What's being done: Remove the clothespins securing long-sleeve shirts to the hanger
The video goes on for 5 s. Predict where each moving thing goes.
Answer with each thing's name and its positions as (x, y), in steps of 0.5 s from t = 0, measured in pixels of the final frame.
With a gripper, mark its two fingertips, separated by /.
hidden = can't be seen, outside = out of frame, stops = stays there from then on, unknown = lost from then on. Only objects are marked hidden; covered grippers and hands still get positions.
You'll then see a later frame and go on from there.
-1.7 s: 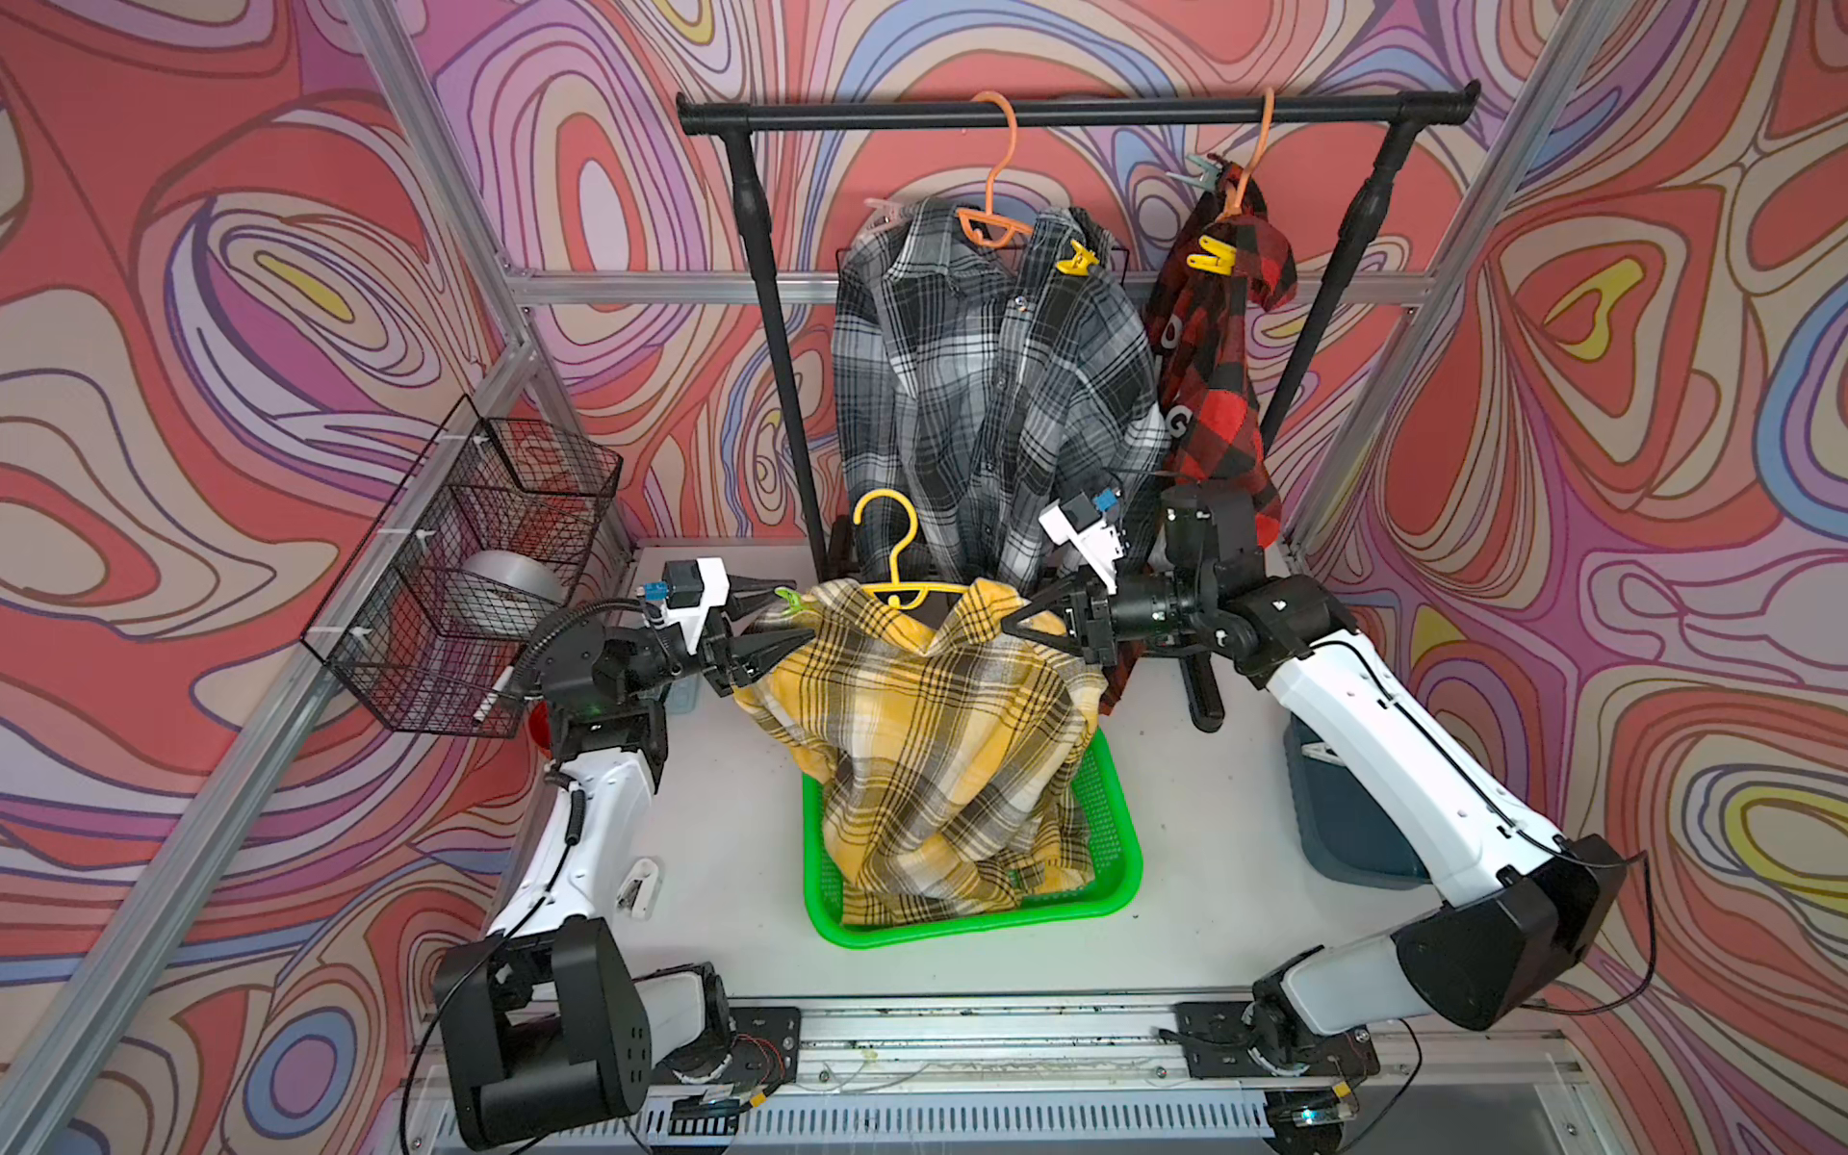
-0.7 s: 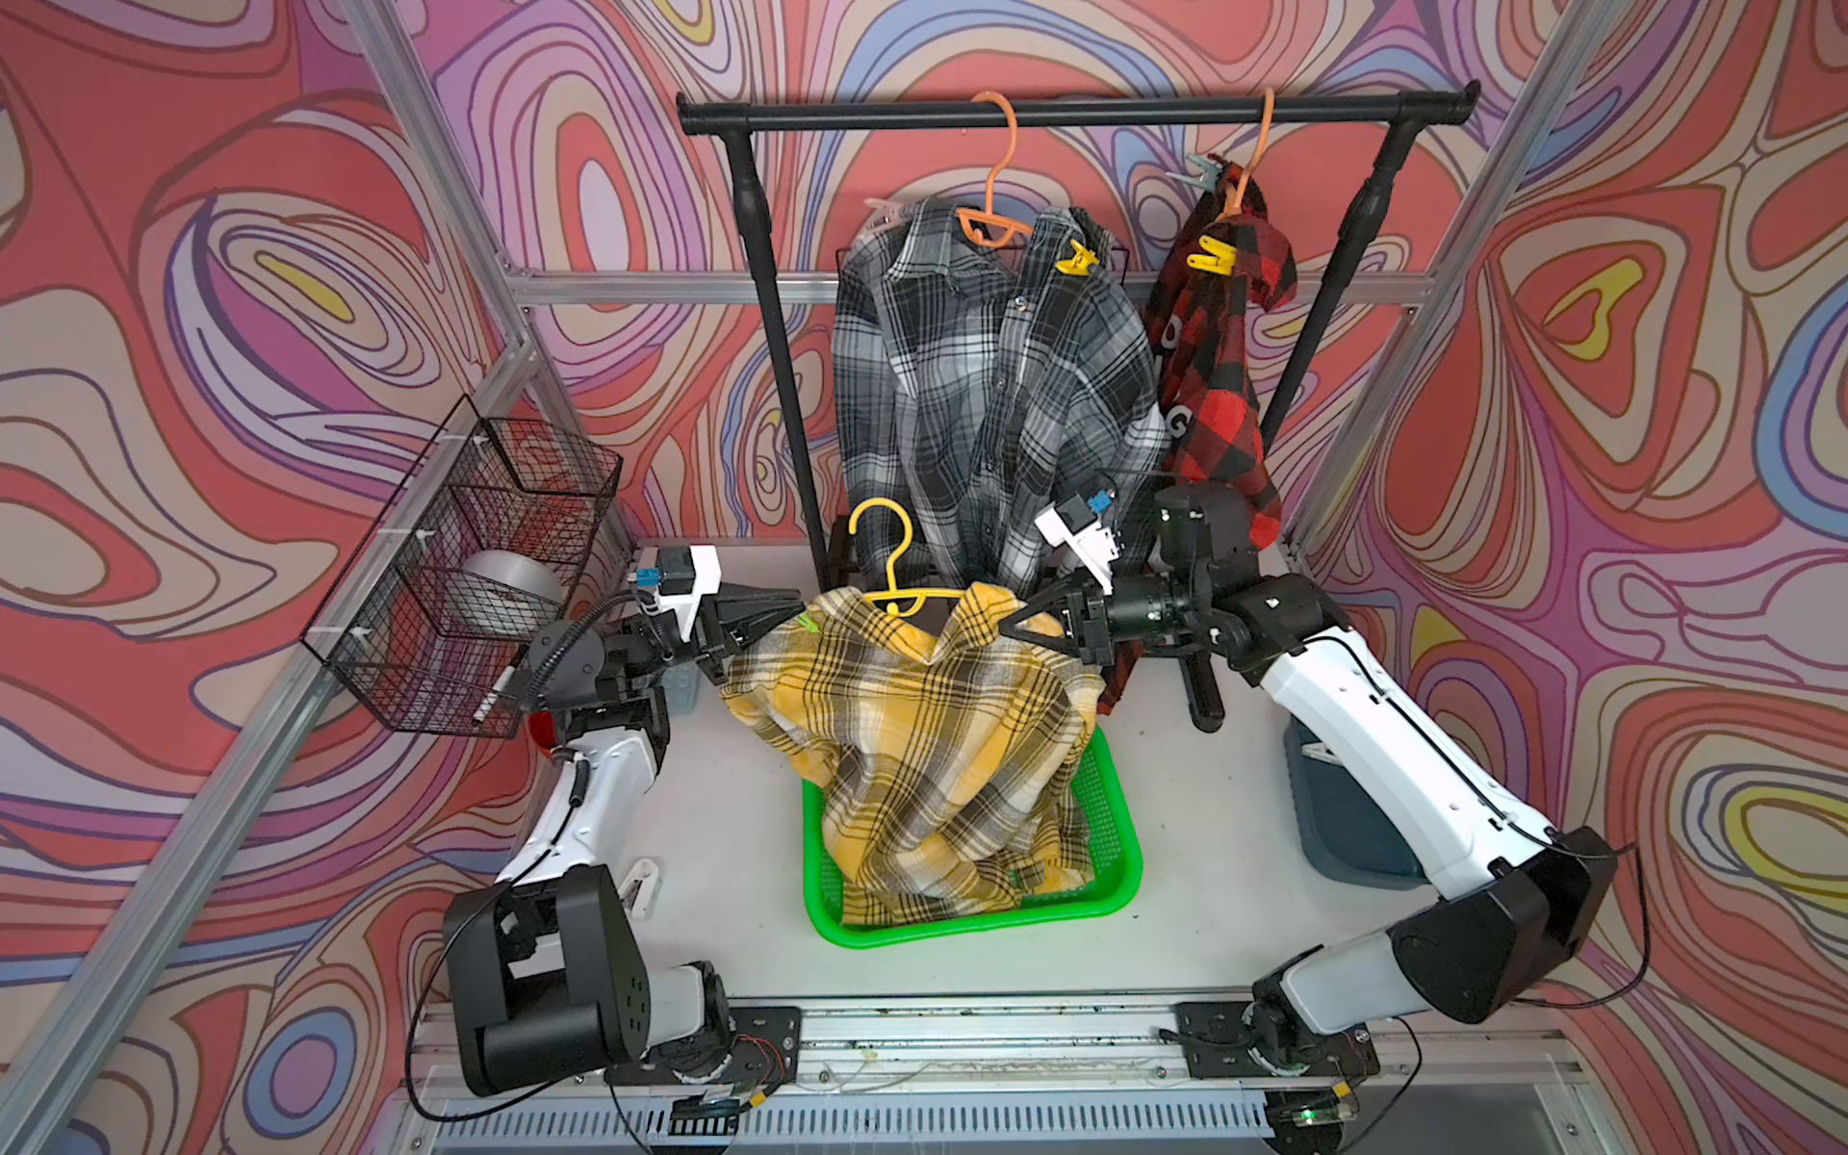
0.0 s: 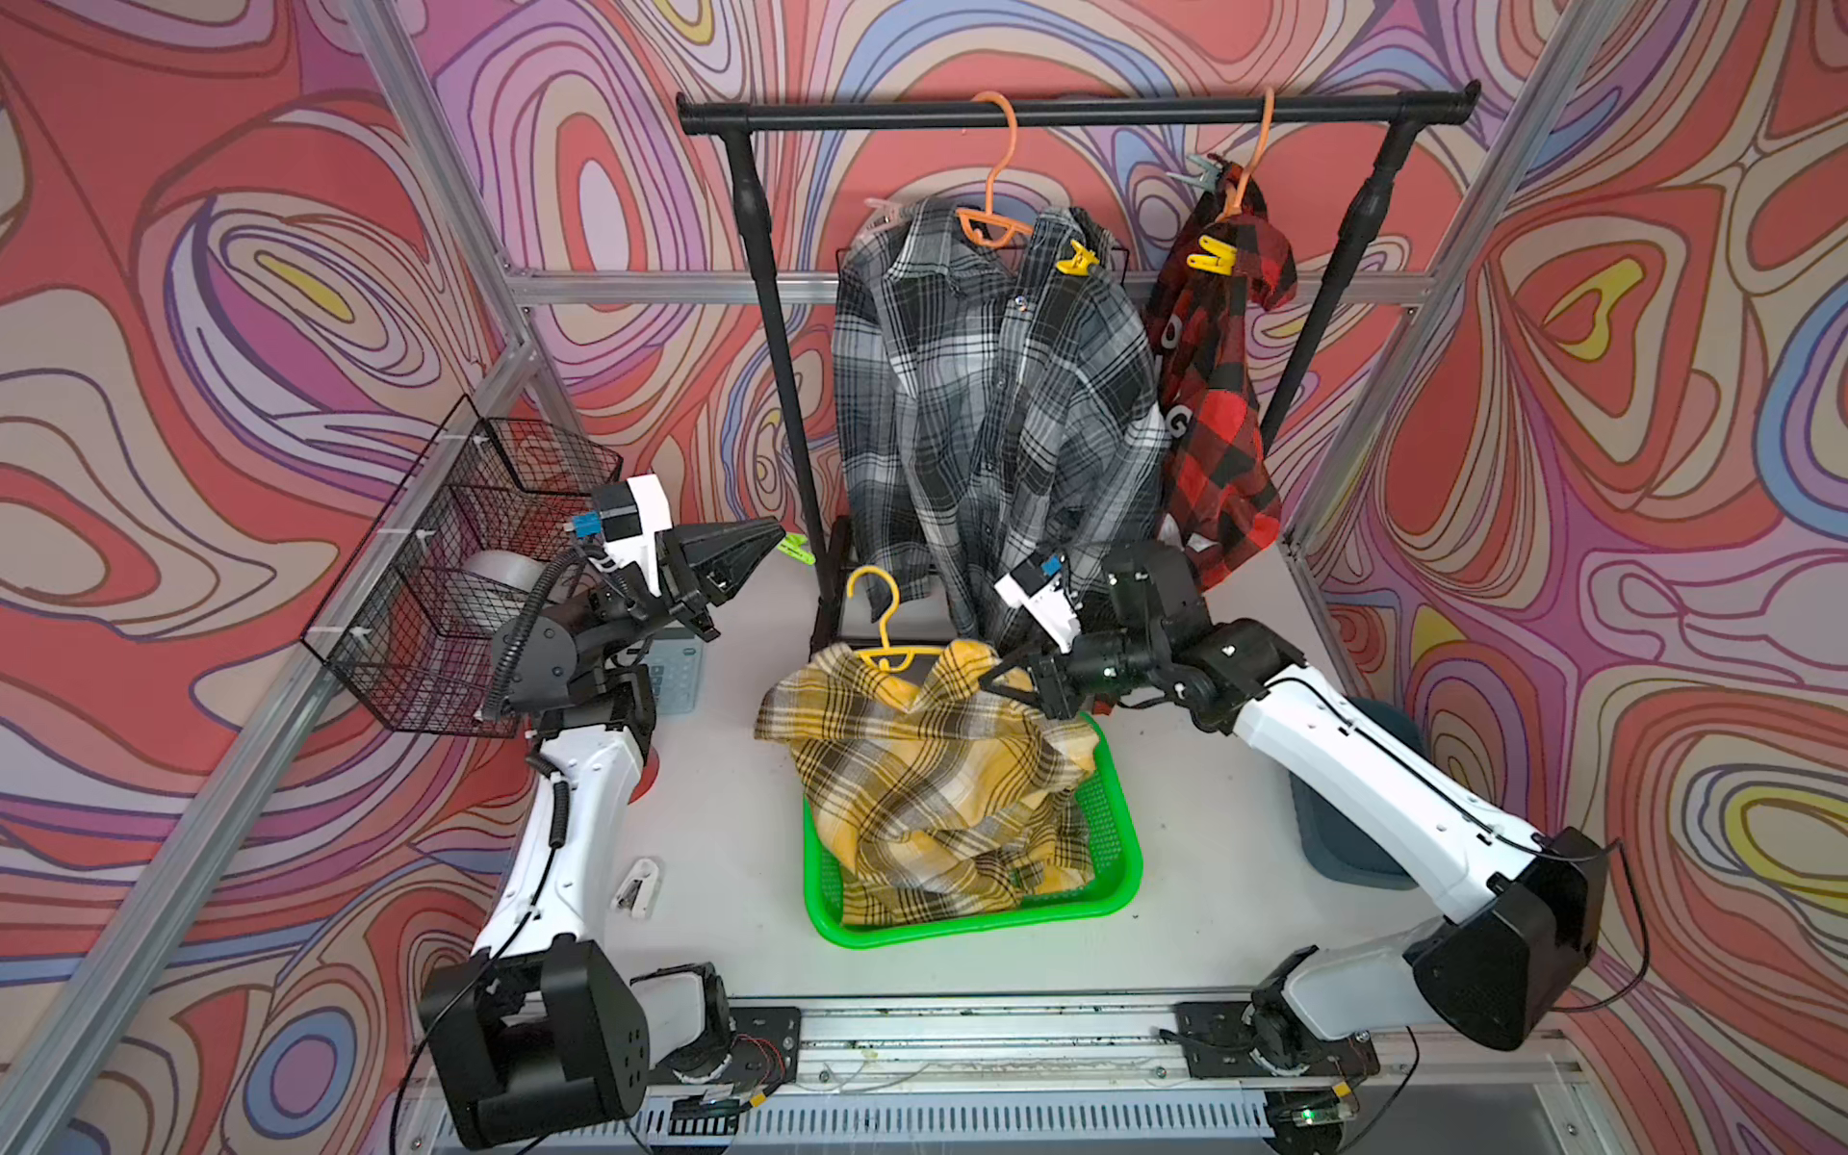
green clothespin: (797, 549) (819, 582) (833, 611) (829, 626) (828, 632) (823, 629) hidden hidden (872, 638) hidden hidden
yellow hanger: (889, 658) (913, 712) (930, 751) stops
robot's left gripper: (779, 525)/(779, 526) (839, 557)/(841, 559) (818, 596)/(819, 596) (813, 596)/(814, 596) (815, 604)/(816, 604) (814, 610)/(815, 609) (815, 612)/(817, 612) (817, 611)/(818, 611) (778, 607)/(830, 603) (764, 588)/(823, 589) (755, 584)/(816, 588)
robot's right gripper: (982, 687)/(985, 682) (991, 765)/(1005, 756) (1005, 709)/(1041, 684) (873, 653)/(905, 622) (812, 662)/(841, 629) (806, 652)/(835, 621) (808, 638)/(825, 620) (808, 637)/(814, 631) (841, 649)/(847, 643) (1143, 623)/(1151, 624) (1309, 701)/(1316, 706)

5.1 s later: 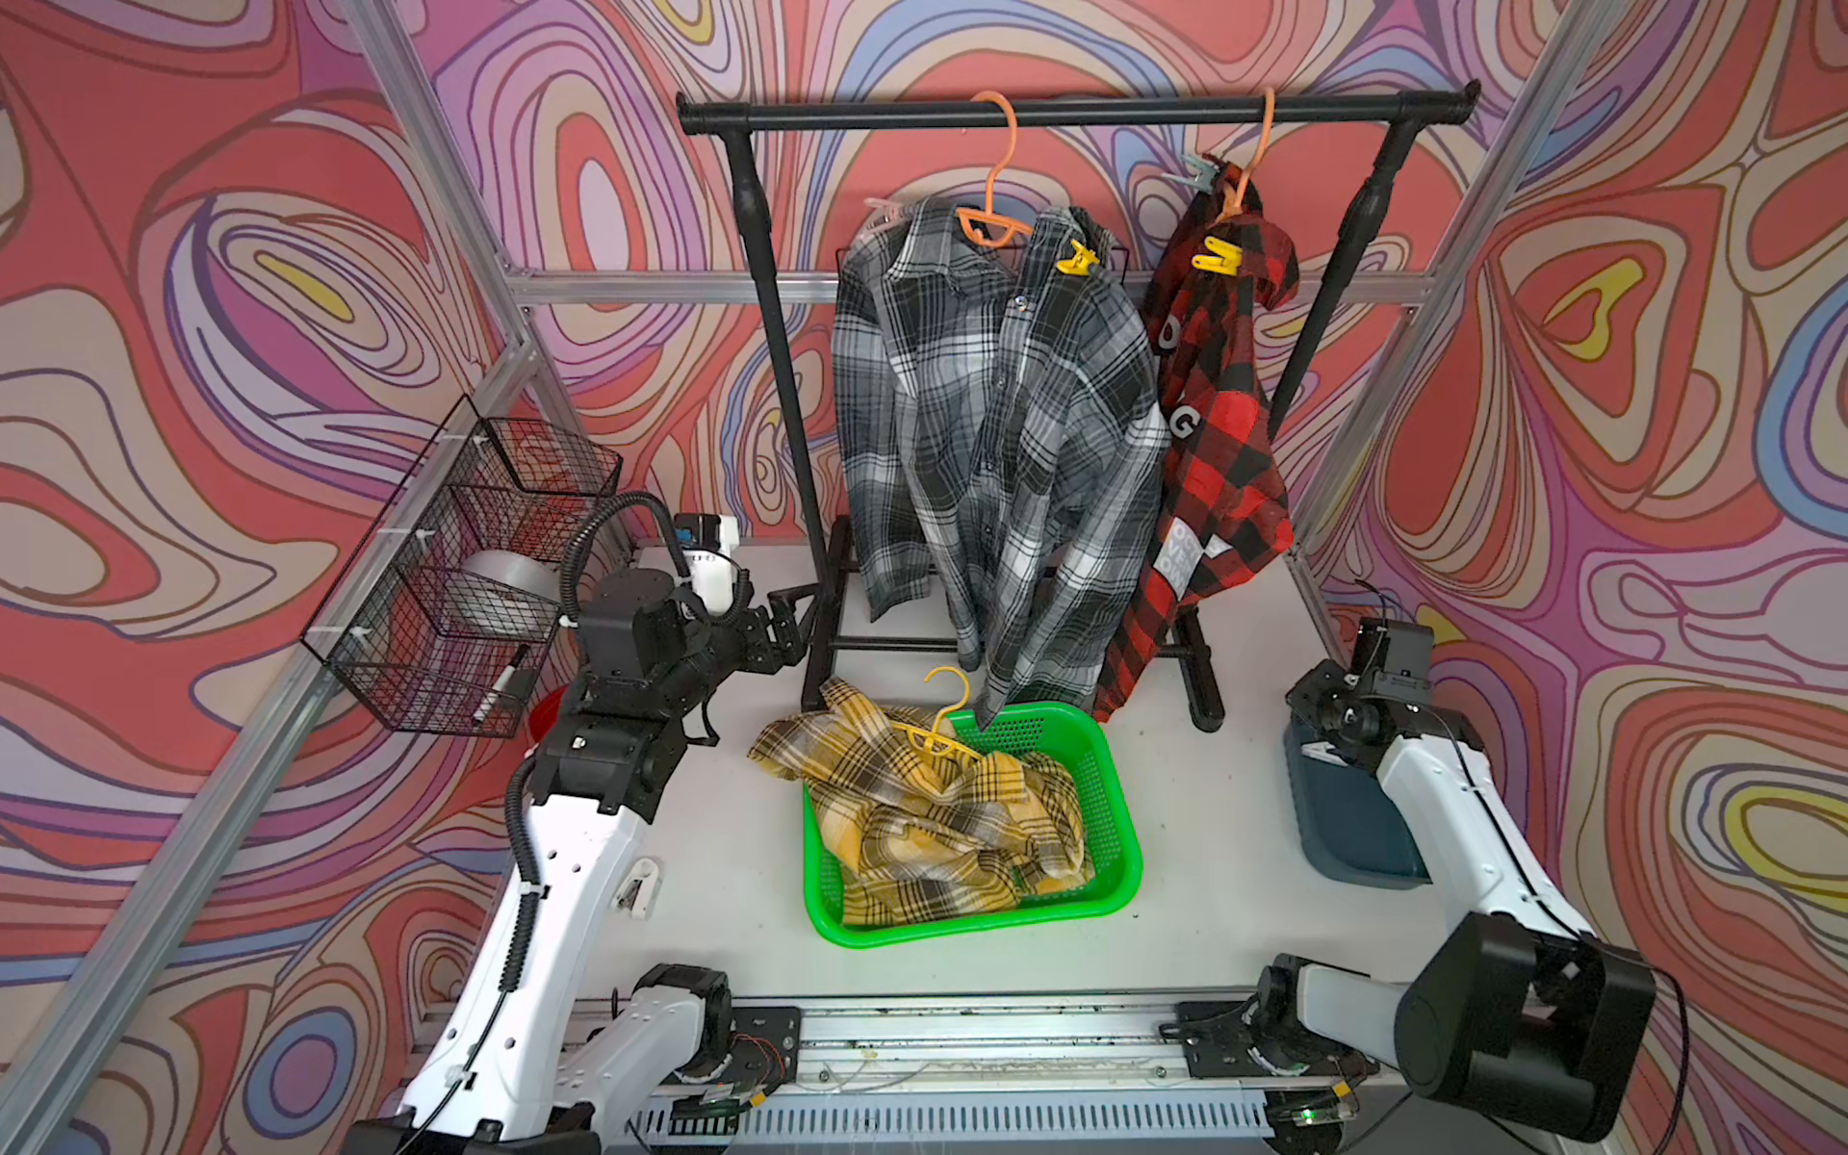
yellow plaid shirt: (938, 814) (938, 814) (938, 814) (938, 814) (938, 814) (938, 814) (938, 814) (935, 811) (935, 809) (943, 783) (959, 762)
yellow hanger: (930, 751) (930, 751) (930, 751) (930, 751) (930, 751) (930, 751) (930, 751) (924, 745) (919, 737) (938, 681) (974, 645)
robot's left gripper: (755, 587)/(816, 591) (749, 589)/(812, 595) (746, 590)/(808, 595) (746, 597)/(806, 597) (725, 598)/(785, 592) (725, 608)/(785, 601) (723, 609)/(784, 602) (721, 613)/(782, 606) (718, 620)/(779, 612) (726, 631)/(776, 617) (760, 632)/(788, 619)
robot's right gripper: (1317, 700)/(1323, 706) (1341, 718)/(1367, 749) (1337, 644)/(1366, 678) (1186, 638)/(1209, 634) (982, 725)/(1008, 709) (943, 712)/(980, 713) (950, 690)/(982, 699) (923, 682)/(939, 688) (912, 674)/(915, 674) (922, 617)/(924, 614) (967, 576)/(969, 573)

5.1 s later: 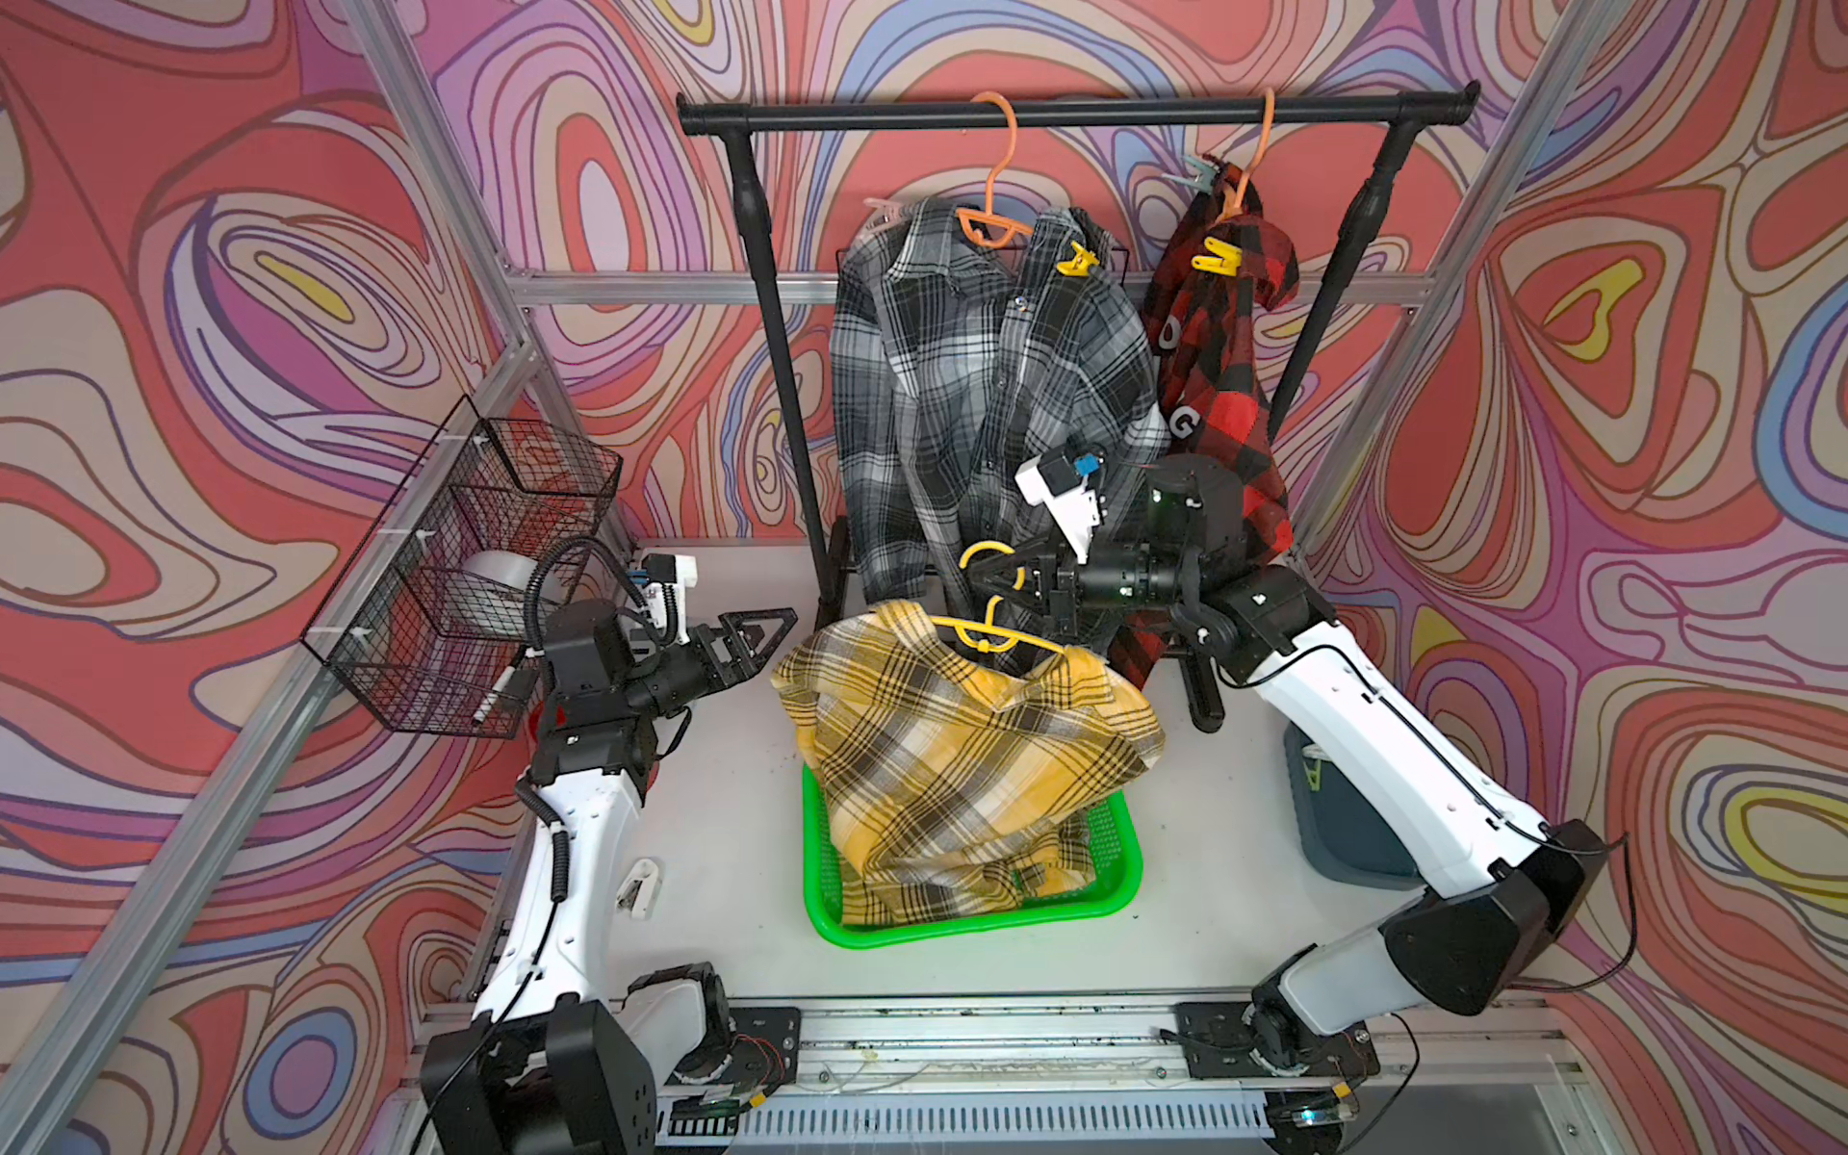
yellow hanger: (979, 641) (981, 630) (984, 619) (986, 609) (990, 600) (993, 591) (991, 589) (958, 633) (948, 646) stops
robot's left gripper: (763, 630)/(790, 618) (763, 619)/(791, 622) (776, 632)/(804, 639) (800, 651)/(810, 654) (787, 654)/(788, 654) (732, 703)/(734, 703) (750, 654)/(796, 649) (818, 587)/(875, 595) (836, 632)/(888, 635) (838, 644)/(864, 645) (834, 642)/(836, 642)
robot's right gripper: (973, 574)/(975, 572) (982, 553)/(984, 550) (977, 547)/(978, 544) (975, 547)/(976, 544) (975, 545)/(976, 542) (992, 520)/(993, 517) (991, 516)/(992, 514) (933, 579)/(935, 577) (924, 591)/(926, 588) (921, 602)/(923, 598) (925, 610)/(927, 607)

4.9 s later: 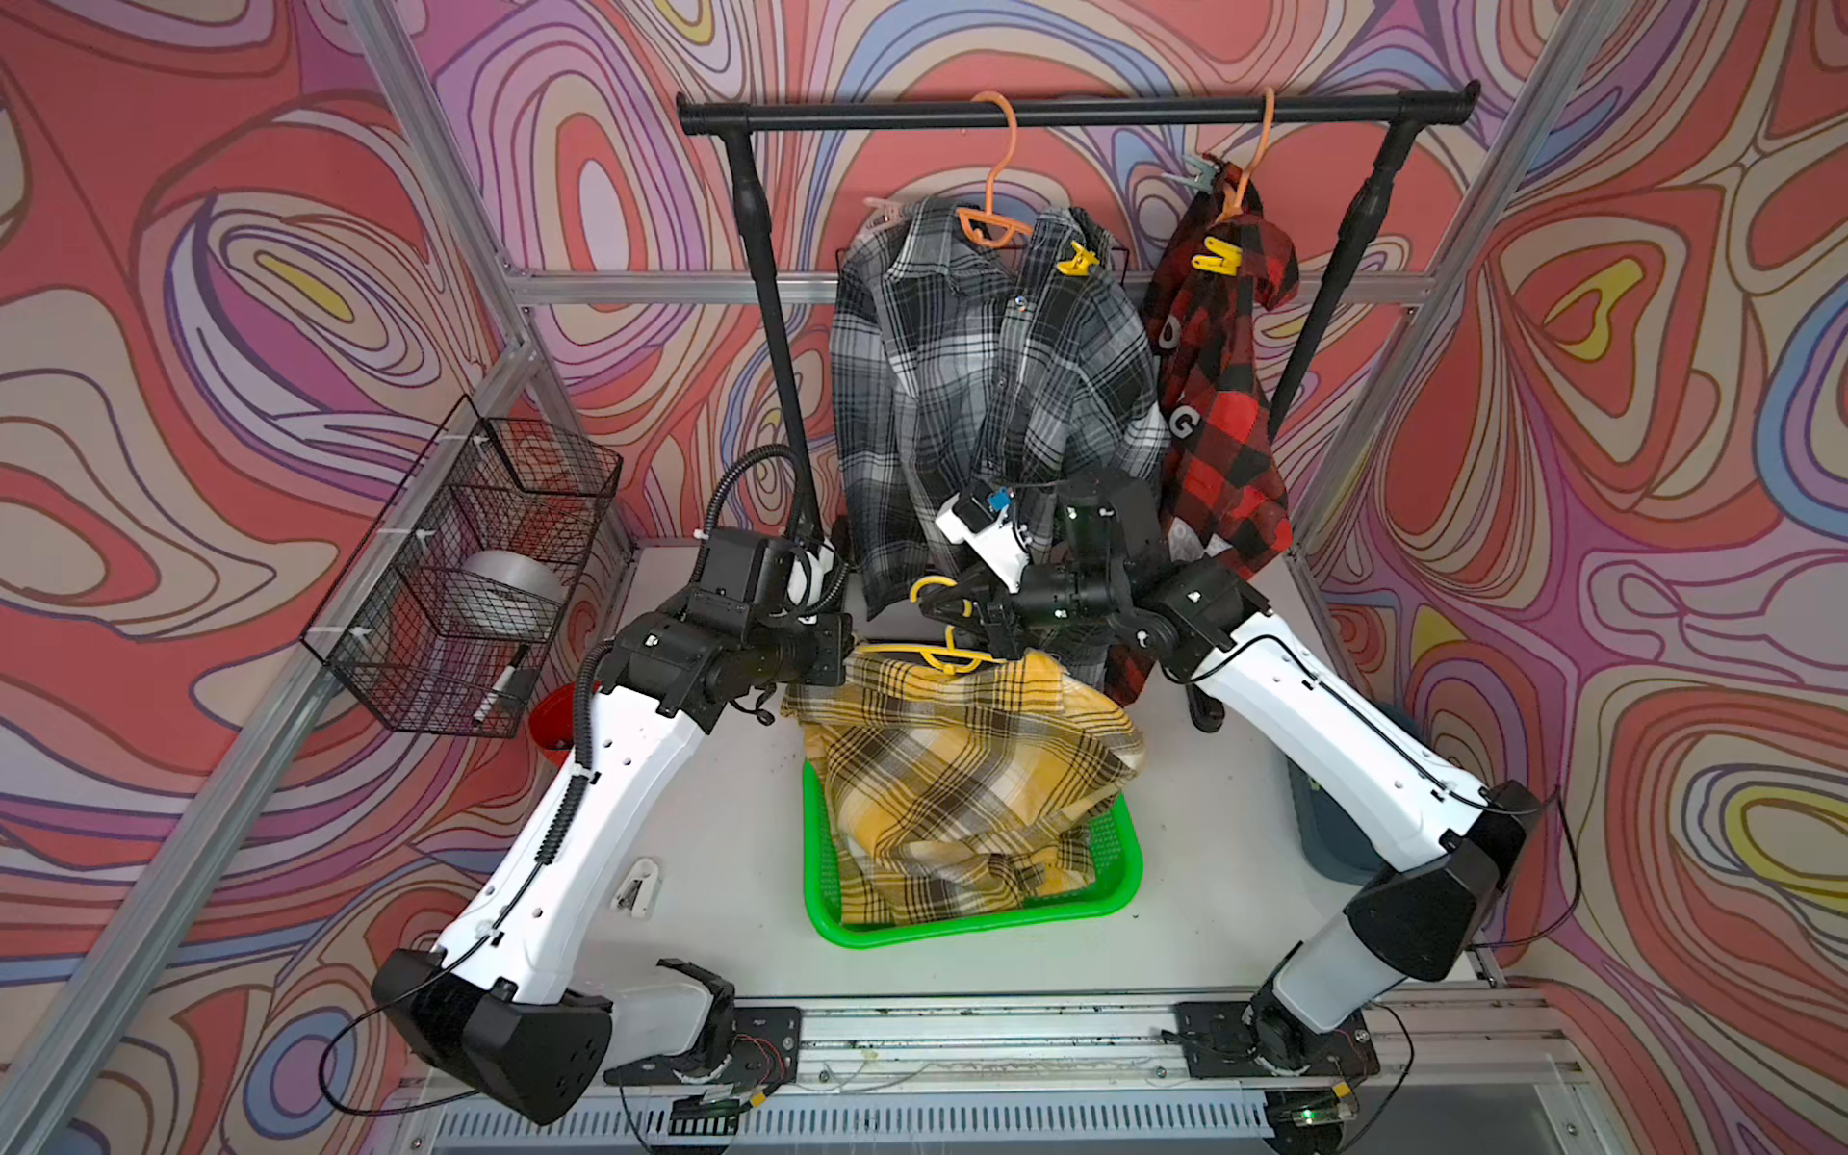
yellow hanger: (944, 661) (958, 651) (963, 651) (961, 655) (957, 656) (952, 657) (949, 650) (950, 638) (959, 621) (950, 643) (954, 643)
robot's left gripper: (843, 643)/(845, 643) (777, 666)/(779, 666) (768, 669)/(817, 664) (799, 654)/(839, 644) (819, 660)/(834, 657) (819, 660)/(821, 660) (796, 684)/(797, 684) (815, 721)/(816, 720) (825, 727)/(826, 727) (875, 771)/(894, 769) (865, 680)/(898, 661)
robot's right gripper: (923, 609)/(925, 606) (941, 602)/(943, 598) (957, 590)/(958, 586) (936, 607)/(938, 603) (935, 602)/(936, 599) (932, 604)/(933, 601) (941, 600)/(943, 596) (955, 580)/(958, 576) (974, 555)/(976, 551) (958, 580)/(960, 577) (964, 595)/(967, 592)

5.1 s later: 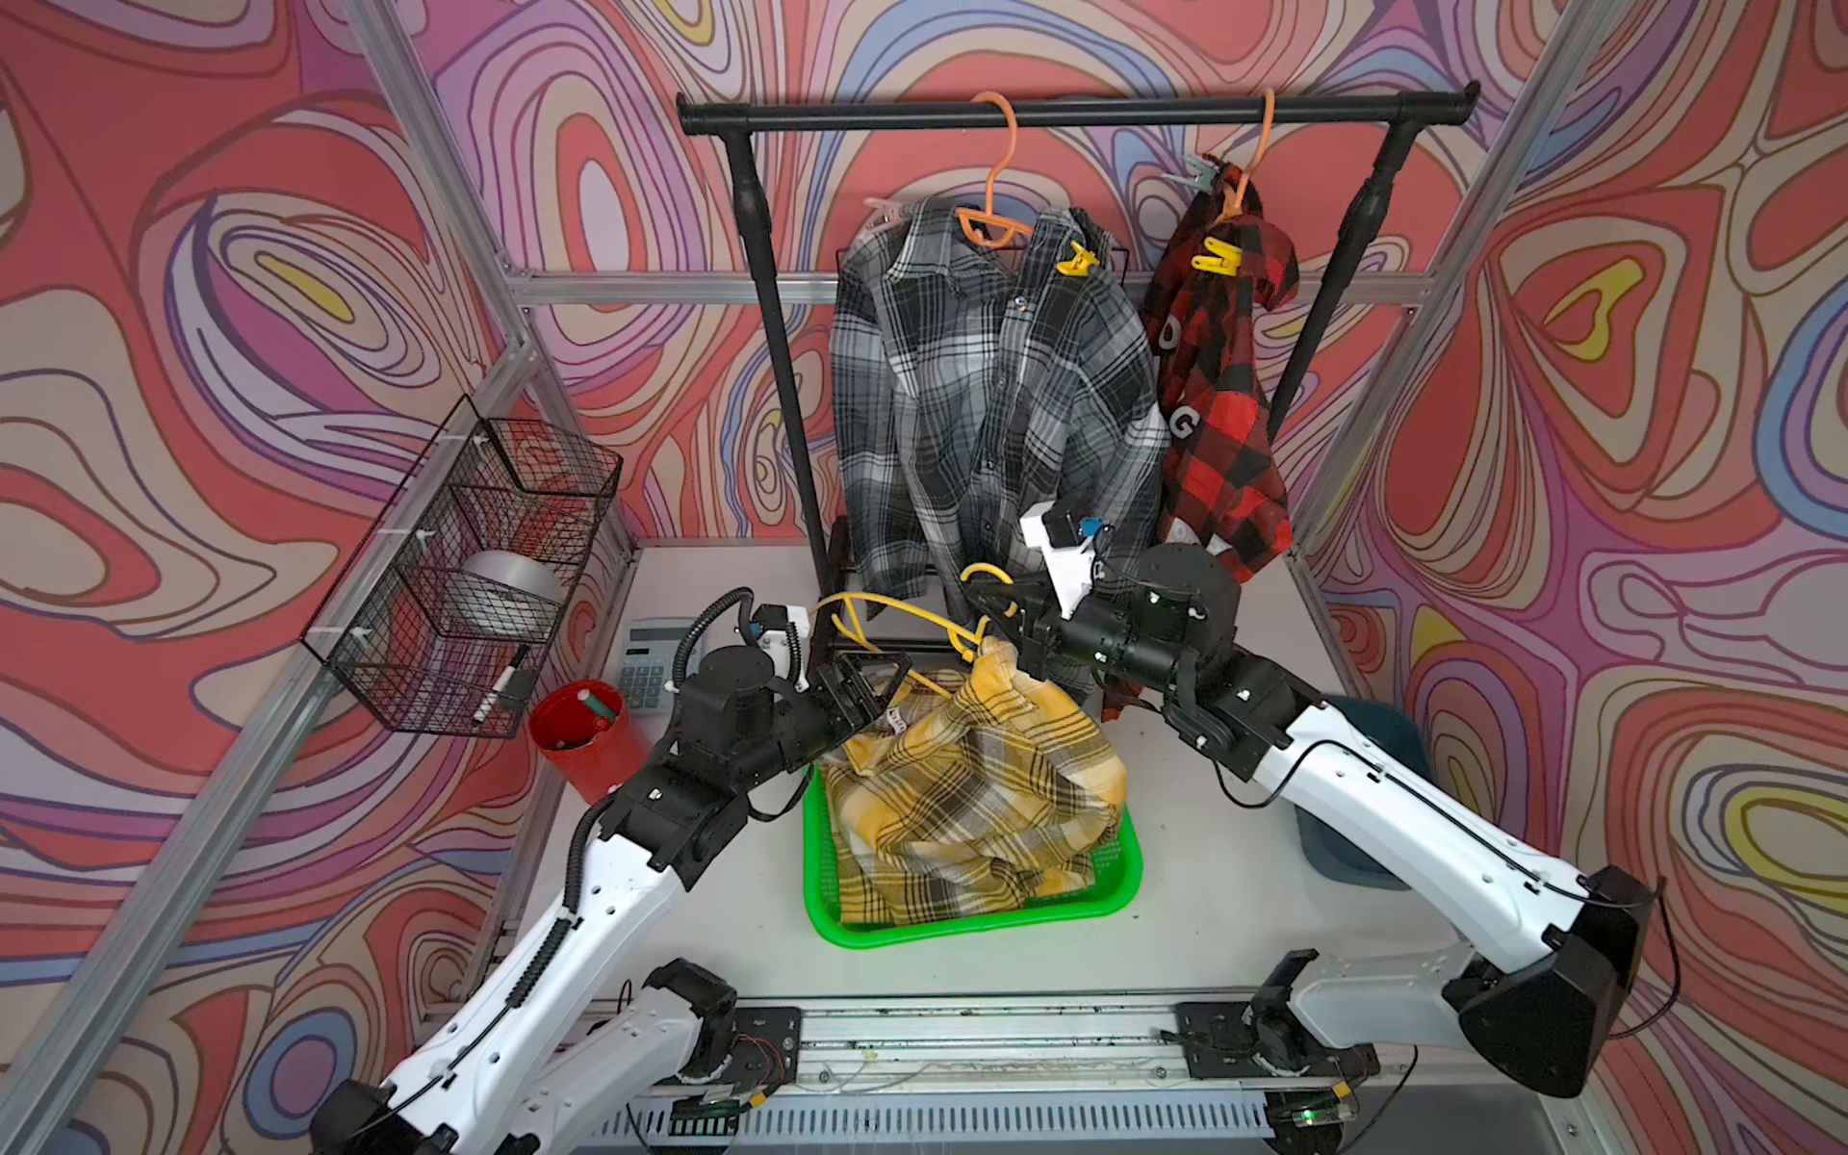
yellow hanger: (956, 641) (940, 650) (919, 662) (895, 660) (817, 631) (817, 620) (813, 614) (809, 604) (837, 523) (907, 383) (907, 332)
robot's left gripper: (874, 688)/(904, 663) (892, 634)/(910, 604) (908, 594)/(914, 584) (864, 562)/(865, 559) (742, 532)/(742, 528) (739, 542)/(737, 538) (735, 531)/(732, 528) (735, 528)/(733, 525) (740, 530)/(719, 482) (651, 514)/(682, 467) (582, 537)/(650, 495)
robot's right gripper: (968, 590)/(971, 587) (953, 597)/(956, 593) (932, 619)/(934, 616) (919, 665)/(944, 630) (928, 681)/(956, 645) (916, 674)/(938, 633) (906, 665)/(928, 627) (900, 657)/(906, 645) (931, 601)/(937, 595) (1013, 473)/(1022, 468) (988, 424)/(998, 420)

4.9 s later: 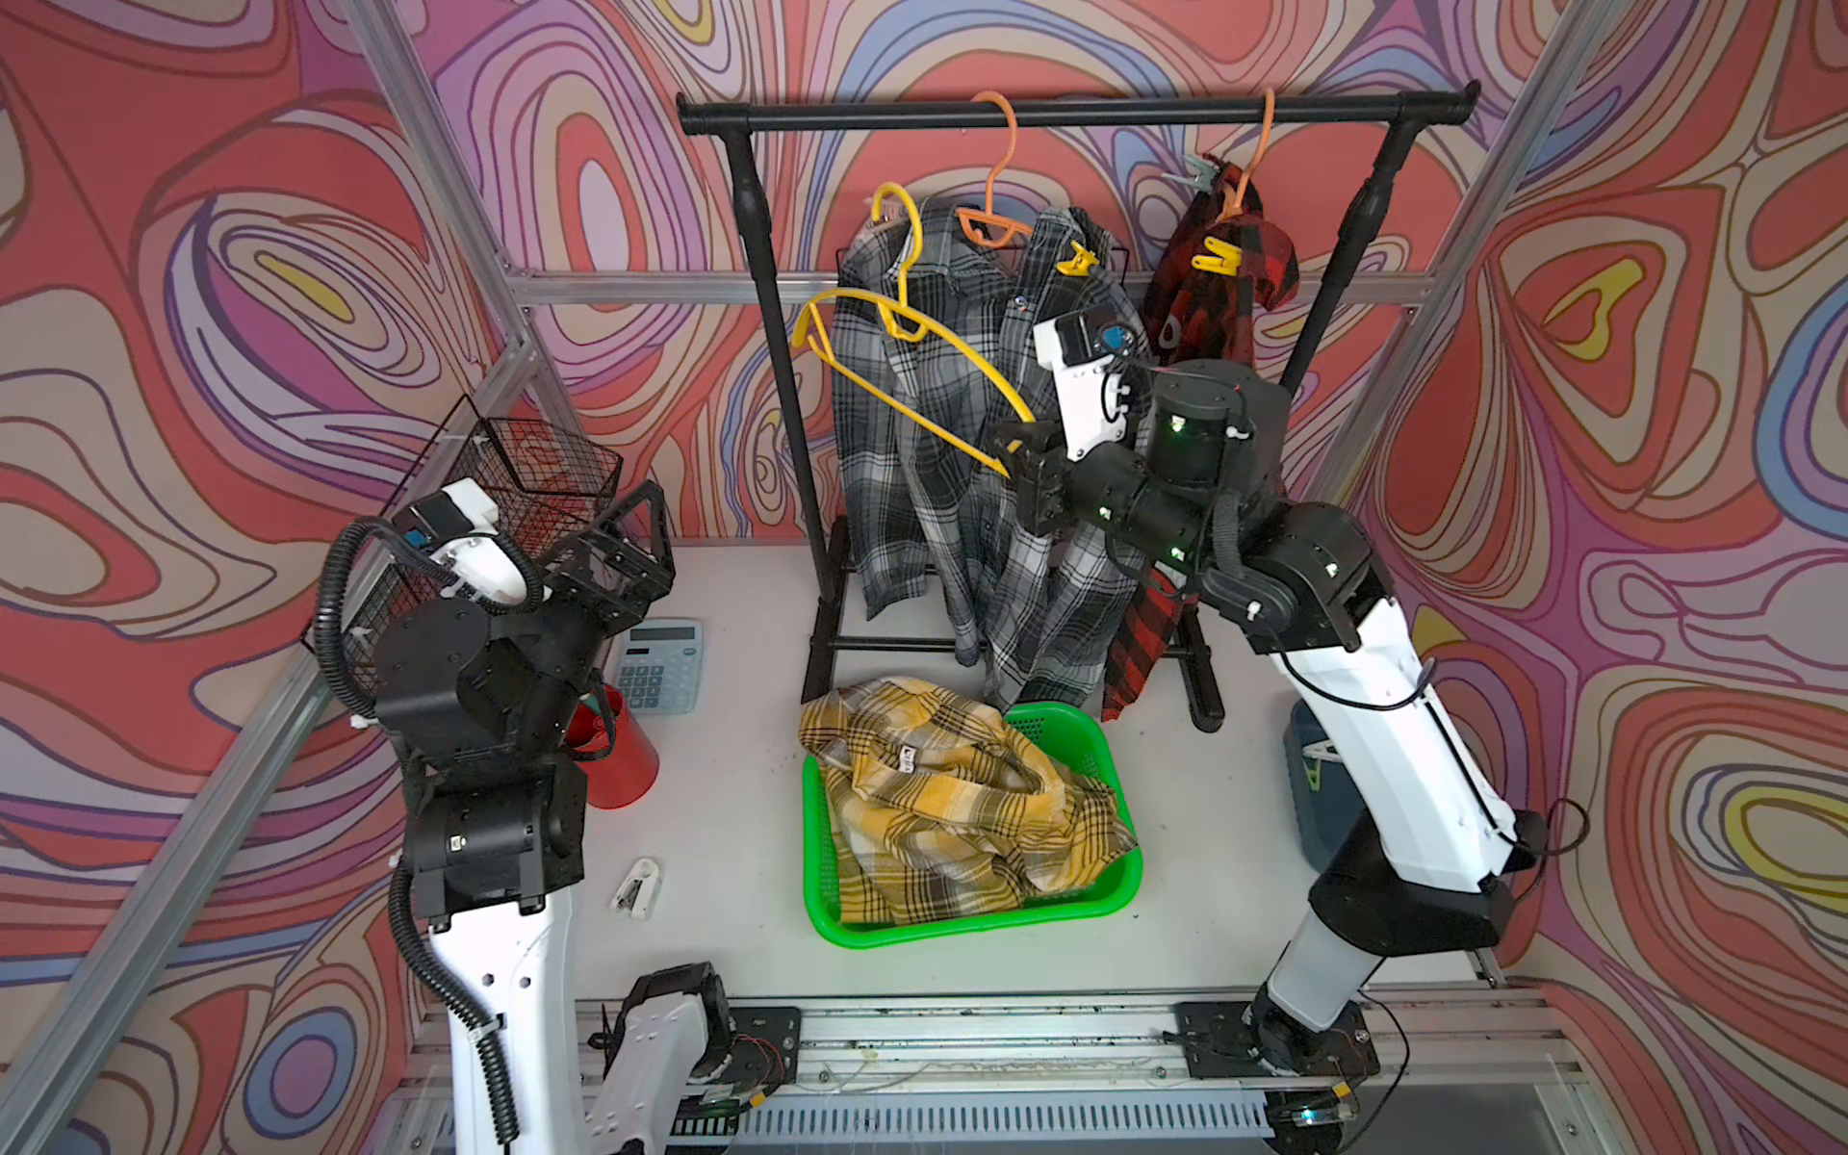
yellow hanger: (907, 341) (907, 276) (895, 226) (897, 228) (896, 231) (862, 246) (844, 263) (863, 277) stops
robot's left gripper: (583, 534)/(650, 493) (582, 538)/(650, 496) (590, 538)/(657, 496) (598, 541)/(663, 500) (606, 545)/(667, 503) (613, 550)/(672, 508) (618, 562)/(676, 519) (655, 614)/(705, 570) (774, 713)/(817, 673) (854, 753)/(903, 727) (864, 850)/(916, 830)
robot's right gripper: (989, 431)/(1000, 427) (970, 367)/(980, 364) (954, 333)/(964, 330) (958, 325)/(968, 323) (950, 330)/(960, 329) (904, 351)/(913, 349) (848, 386)/(882, 375) (868, 441)/(929, 419) (927, 635)/(974, 621) (967, 761)/(1008, 759) (975, 775)/(1017, 779)

